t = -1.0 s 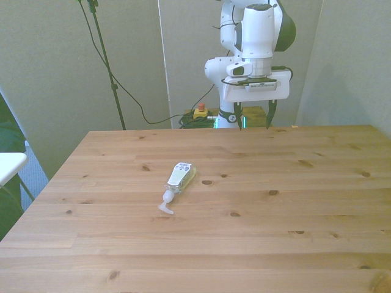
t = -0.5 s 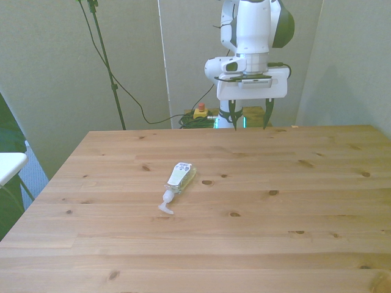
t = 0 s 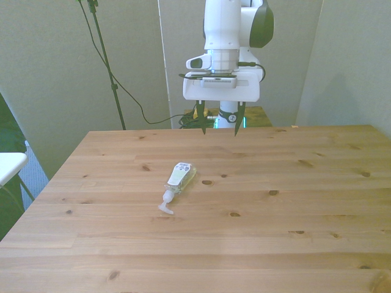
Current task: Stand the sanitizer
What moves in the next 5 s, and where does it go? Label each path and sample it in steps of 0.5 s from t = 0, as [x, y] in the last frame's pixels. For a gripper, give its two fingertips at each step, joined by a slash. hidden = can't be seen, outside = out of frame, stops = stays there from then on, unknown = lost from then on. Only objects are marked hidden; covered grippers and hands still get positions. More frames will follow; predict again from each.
clear sanitizer pump bottle: [178, 183] [178, 183] [178, 183] [178, 183] [178, 183] [178, 183] [178, 183] [180, 186] [191, 189] [198, 197] [203, 217]
robot gripper: [205, 135]/[235, 136] [179, 150]/[210, 155] [162, 175]/[192, 183] [158, 185]/[187, 195] [155, 196]/[182, 207] [157, 199]/[177, 207] [163, 202]/[173, 206] [160, 202]/[169, 206] [171, 187]/[183, 191] [181, 184]/[193, 189] [187, 198]/[199, 206]

